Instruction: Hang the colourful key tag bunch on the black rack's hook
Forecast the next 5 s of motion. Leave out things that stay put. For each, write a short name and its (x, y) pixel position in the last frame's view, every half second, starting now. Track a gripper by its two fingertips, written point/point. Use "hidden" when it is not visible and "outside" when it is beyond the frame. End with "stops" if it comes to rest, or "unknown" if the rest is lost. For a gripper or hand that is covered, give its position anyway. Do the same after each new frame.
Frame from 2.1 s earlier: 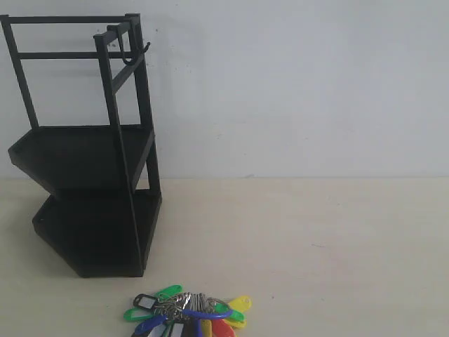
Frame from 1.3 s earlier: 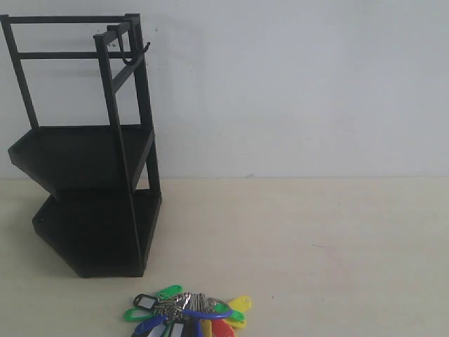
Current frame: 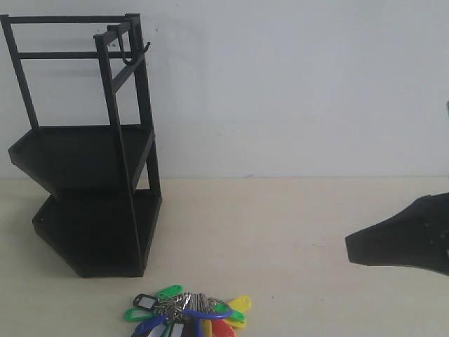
colourful key tag bunch: (188, 316) (188, 316) (188, 316) (188, 311) (189, 303) (189, 295) (182, 285) (174, 289) (173, 307) (171, 313) (166, 315)
robot's right gripper: (349, 248)/(349, 248) (231, 276)/(243, 268) (211, 329)/(245, 297) (191, 334)/(216, 291) (193, 327)/(217, 285) (202, 311)/(210, 297) (191, 261)/(192, 260) (179, 259)/(181, 257) (177, 268)/(181, 263) (178, 266)/(178, 266) outside/(174, 316)

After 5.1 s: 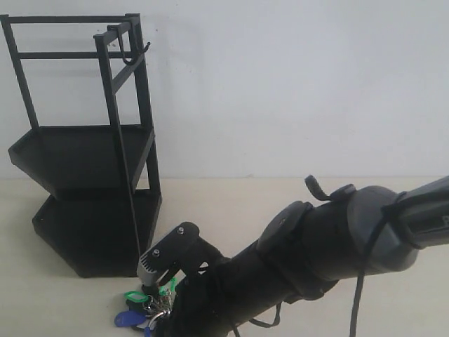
colourful key tag bunch: (166, 316) (166, 317) (175, 303) (194, 234) (200, 230) (207, 224) (215, 216) (201, 173) (191, 116) (167, 106) (150, 108)
robot's right gripper: outside/(172, 325) outside outside/(152, 333) (172, 192)/(175, 190) (194, 187)/(197, 184) (193, 179)/(195, 177) (204, 169)/(206, 167) (204, 118)/(207, 117) (191, 63)/(194, 62) (164, 53)/(167, 53) (150, 65)/(153, 64)

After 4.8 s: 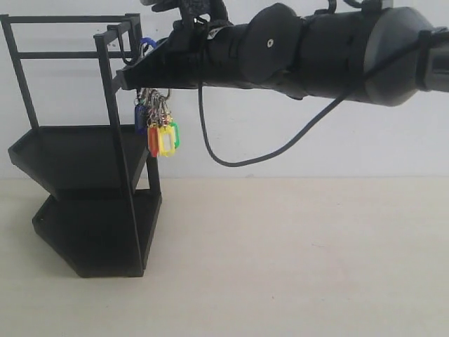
colourful key tag bunch: (156, 105) (142, 111) (140, 126) (142, 126) stops
robot's right gripper: (153, 61)/(156, 60) (137, 65)/(140, 64) (121, 64)/(155, 53) (112, 49)/(150, 39) (149, 134)/(171, 126) (211, 206)/(212, 205) outside outside (338, 333)/(338, 332) outside outside

